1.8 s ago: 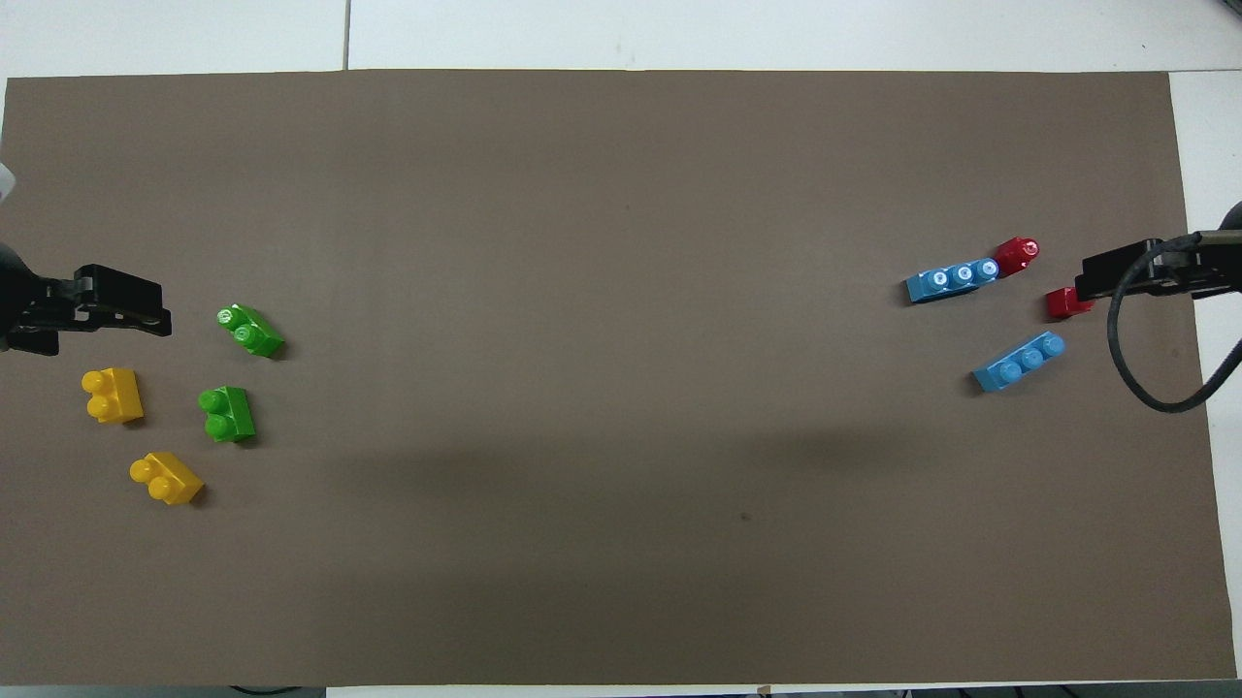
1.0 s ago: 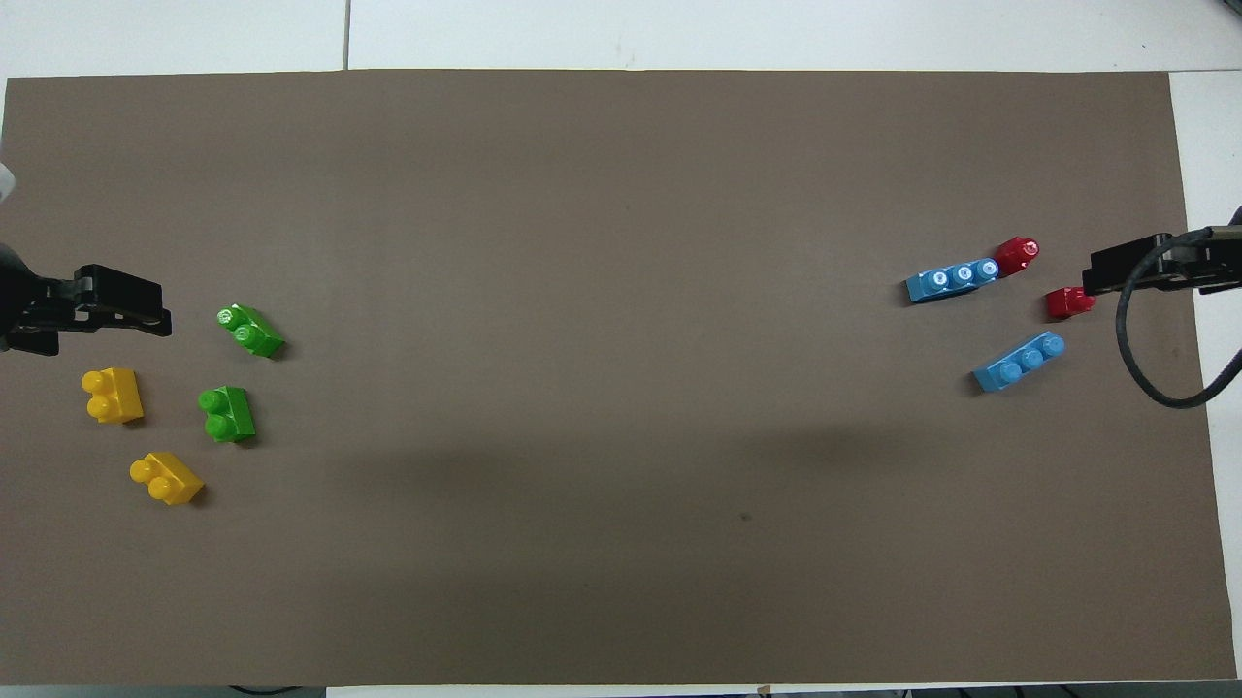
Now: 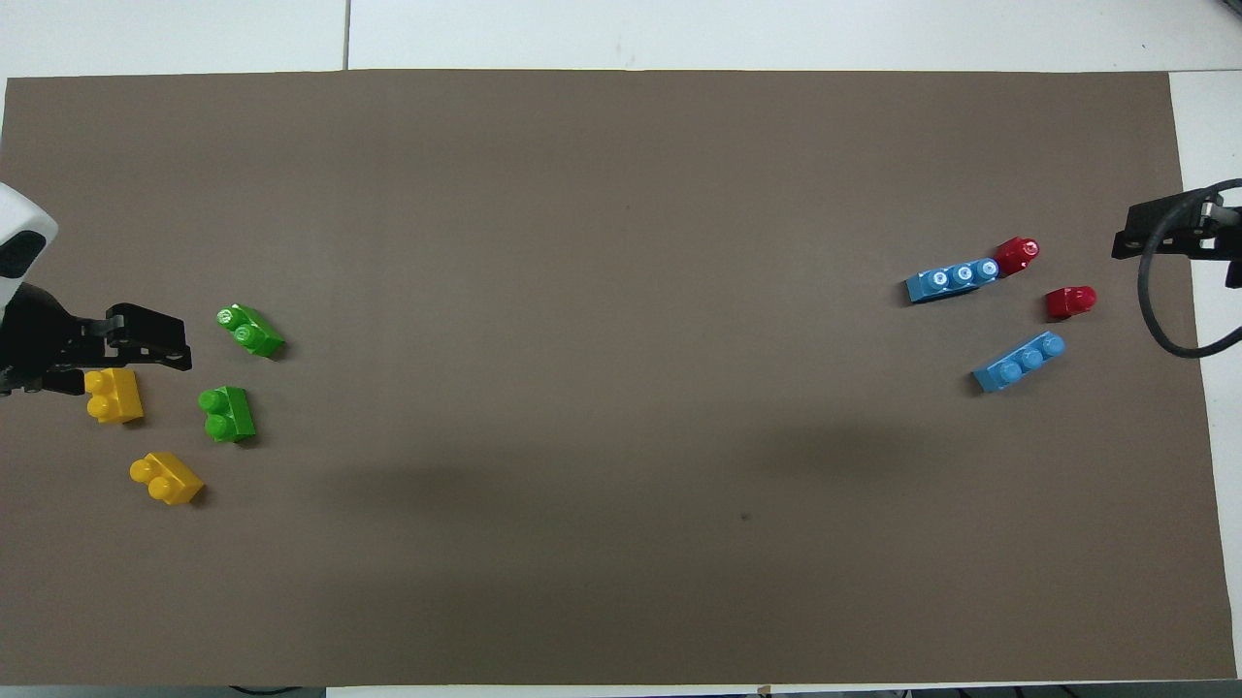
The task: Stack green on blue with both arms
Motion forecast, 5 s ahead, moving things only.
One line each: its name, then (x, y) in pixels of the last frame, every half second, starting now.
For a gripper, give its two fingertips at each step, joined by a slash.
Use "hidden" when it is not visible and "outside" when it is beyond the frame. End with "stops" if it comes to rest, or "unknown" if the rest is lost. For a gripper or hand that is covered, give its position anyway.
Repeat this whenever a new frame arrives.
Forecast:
robot's left gripper: (177, 356)/(76, 380) (171, 374)/(76, 410) (192, 388)/(105, 426) (203, 383)/(127, 431) (222, 355)/(162, 413) (241, 331)/(189, 387) (249, 307)/(201, 362) (247, 298)/(201, 353) (253, 308)/(209, 361) (261, 308)/(219, 360) (261, 304)/(220, 357)
robot's right gripper: (1232, 271)/(1123, 247) (1214, 294)/(1126, 228) (1150, 300)/(1100, 214) (1077, 268)/(1050, 193) (1053, 280)/(1028, 211) (1032, 297)/(1007, 233) (1018, 291)/(995, 229) (1002, 291)/(982, 231) (994, 299)/(973, 241) (986, 303)/(968, 250) (979, 290)/(969, 267)

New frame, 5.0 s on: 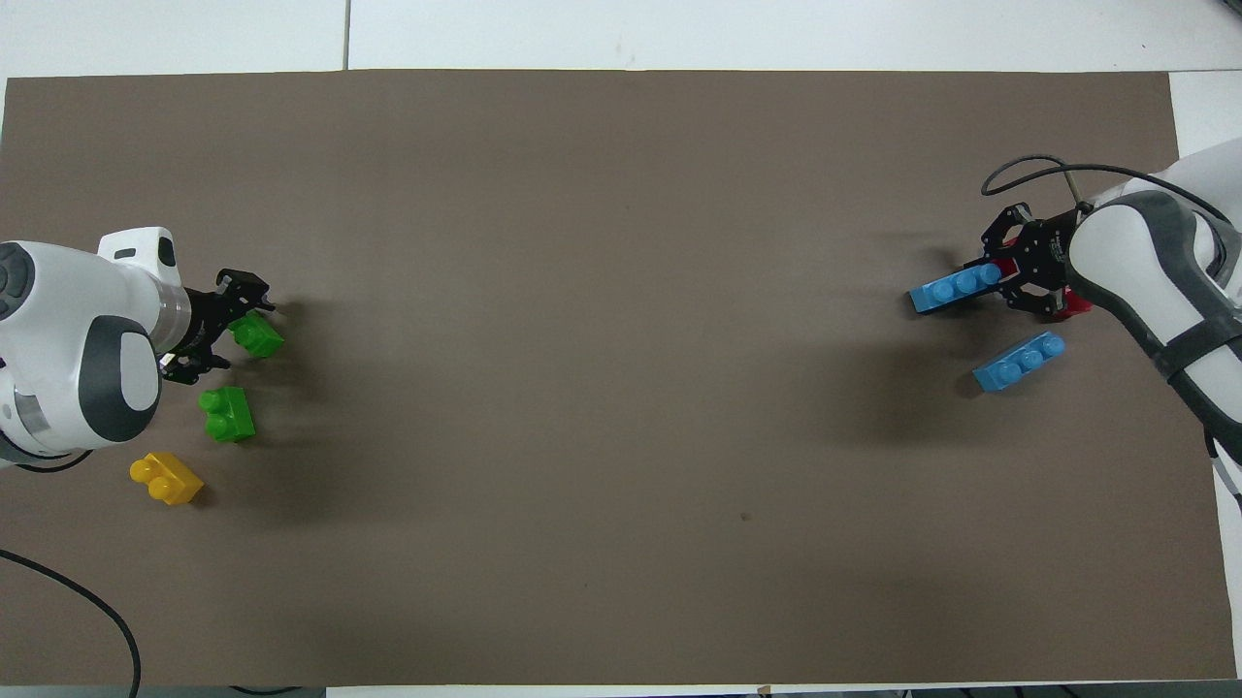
green two-stud brick: (250, 332) (248, 337) (248, 339) (277, 332) (327, 329) (421, 339) (514, 361) (580, 371) (600, 354) (613, 342) (616, 339)
long blue brick: (957, 287) (945, 243) (758, 227) (675, 268) (615, 303) (619, 312) (619, 327) (621, 337) stops
robot's left gripper: (261, 304)/(220, 357) (251, 318)/(233, 343) (252, 318)/(237, 338) (266, 307)/(255, 330) (318, 311)/(311, 338) (437, 330)/(435, 360) (531, 355)/(531, 385) (570, 354)/(571, 383) (595, 342)/(596, 370) (602, 340)/(603, 367) (605, 337)/(606, 363)
robot's right gripper: (979, 290)/(969, 267) (952, 244)/(943, 217) (785, 241)/(781, 213) (661, 287)/(661, 259) (642, 322)/(644, 295) (647, 328)/(649, 302) (646, 344)/(647, 318) stops

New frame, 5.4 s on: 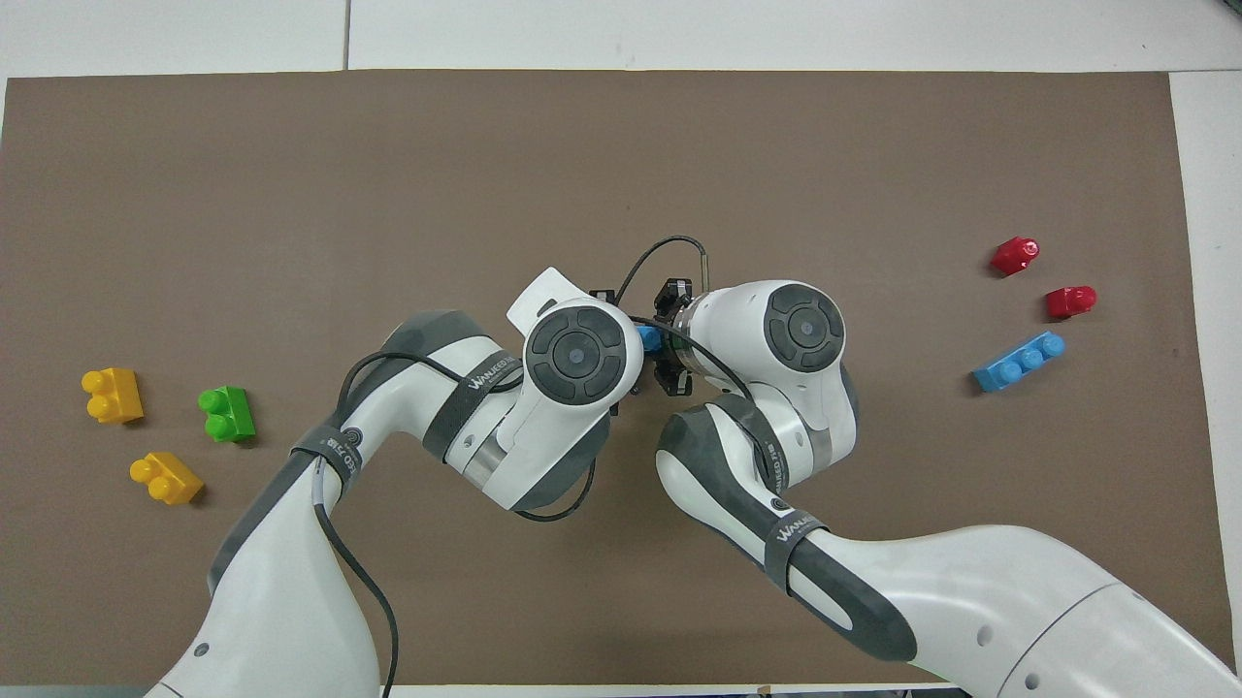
robot's left gripper: (606, 336)/(607, 362) (605, 329)/(606, 356) (602, 322)/(604, 348) (602, 321)/(603, 350) (583, 289)/(588, 358) (560, 275)/(567, 347) (519, 265)/(531, 337) (444, 243)/(448, 316) (368, 233)/(357, 304) (326, 233)/(284, 293) (284, 242)/(209, 270)
robot's right gripper: (652, 350)/(652, 325) (652, 350)/(652, 325) (652, 350)/(652, 325) (652, 350)/(652, 325) (653, 350)/(653, 325) (664, 350)/(665, 313) (666, 359)/(668, 298) (708, 313)/(713, 246) (809, 272)/(791, 191) (969, 236)/(910, 172) (1132, 253)/(1042, 224)

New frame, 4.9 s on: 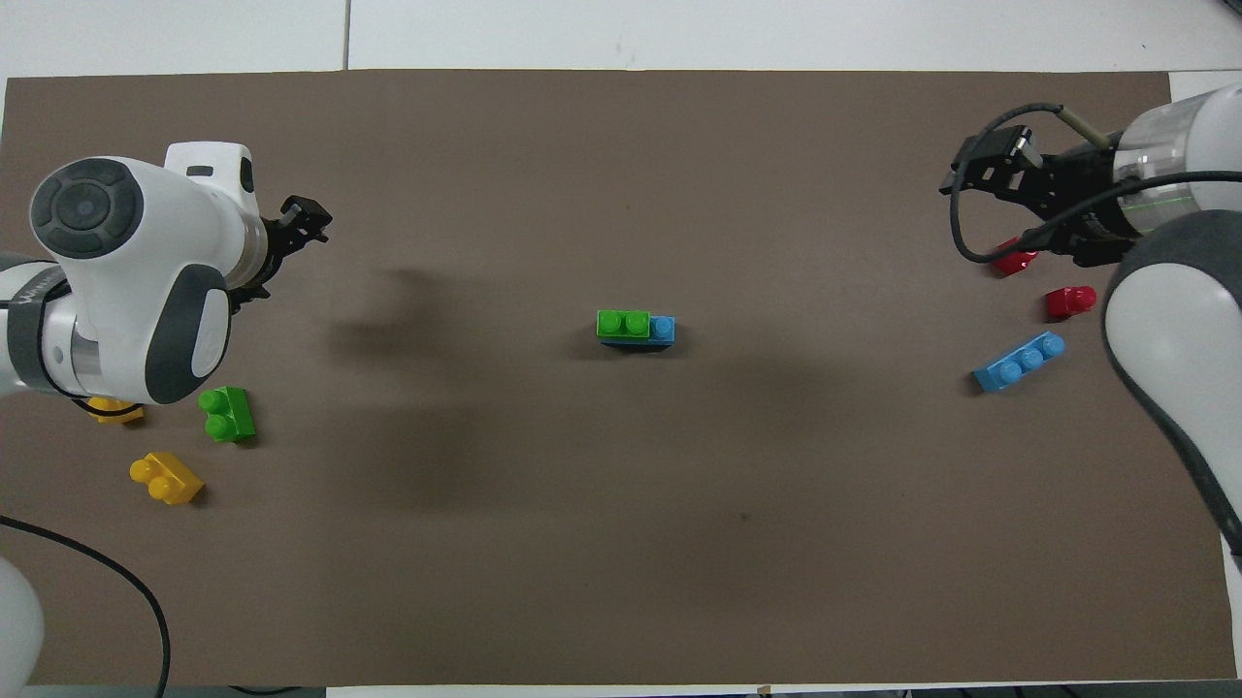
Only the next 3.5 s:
robot's left gripper: (289, 242)/(217, 273) (248, 244)/(158, 247) (232, 252)/(139, 257) (207, 264)/(107, 281) (184, 276)/(78, 291) (185, 309)/(78, 322) (155, 347)/(46, 362) (158, 332)/(51, 347)
robot's right gripper: (1113, 251)/(1026, 217) (1209, 284)/(1102, 275) (1220, 290)/(1111, 281) stops

